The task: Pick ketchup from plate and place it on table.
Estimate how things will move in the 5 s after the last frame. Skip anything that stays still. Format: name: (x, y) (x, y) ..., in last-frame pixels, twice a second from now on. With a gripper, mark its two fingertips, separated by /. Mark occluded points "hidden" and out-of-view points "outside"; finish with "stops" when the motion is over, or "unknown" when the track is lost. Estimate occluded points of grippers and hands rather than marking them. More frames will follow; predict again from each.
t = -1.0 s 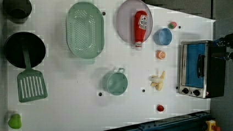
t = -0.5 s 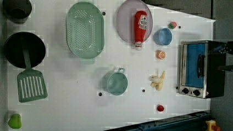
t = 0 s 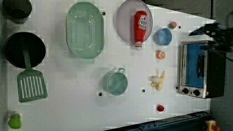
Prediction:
red ketchup bottle: (140, 29) (140, 29) (140, 29) (140, 29) (140, 29) (140, 27) (144, 28) (165, 21) (194, 29) (187, 53) (164, 70)
black robot gripper: (189, 35)/(199, 48) (161, 40)/(173, 48) (151, 28)/(164, 33) (141, 27)/(153, 30) (133, 29)/(146, 32) (132, 29)/(142, 30) (136, 29)/(145, 30) (155, 22)/(165, 24) (183, 27)/(192, 30) (177, 51)/(185, 54) (155, 69)/(164, 71)

